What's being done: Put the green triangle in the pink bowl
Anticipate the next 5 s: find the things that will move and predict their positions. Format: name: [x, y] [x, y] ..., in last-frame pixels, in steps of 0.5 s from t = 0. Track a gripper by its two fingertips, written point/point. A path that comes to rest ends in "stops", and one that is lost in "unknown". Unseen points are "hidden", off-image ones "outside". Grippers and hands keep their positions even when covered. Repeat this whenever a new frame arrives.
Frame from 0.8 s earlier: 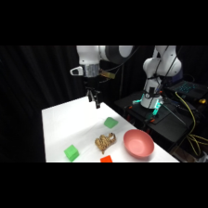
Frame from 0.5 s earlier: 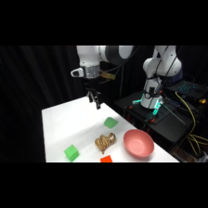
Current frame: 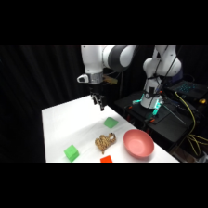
green triangular block: [111, 123] [111, 123] [111, 123] [111, 123] [111, 123] [111, 123] [110, 122] [110, 121] [110, 114] [116, 118] [121, 123]
robot gripper: [95, 104]/[102, 110] [102, 106]/[109, 112] [103, 110]/[110, 115] [104, 113]/[110, 119] [106, 117]/[112, 123] [107, 119]/[114, 124] [108, 119]/[112, 123] [108, 118]/[111, 121] [108, 112]/[111, 114] [113, 115]/[119, 117] [118, 119]/[124, 122]

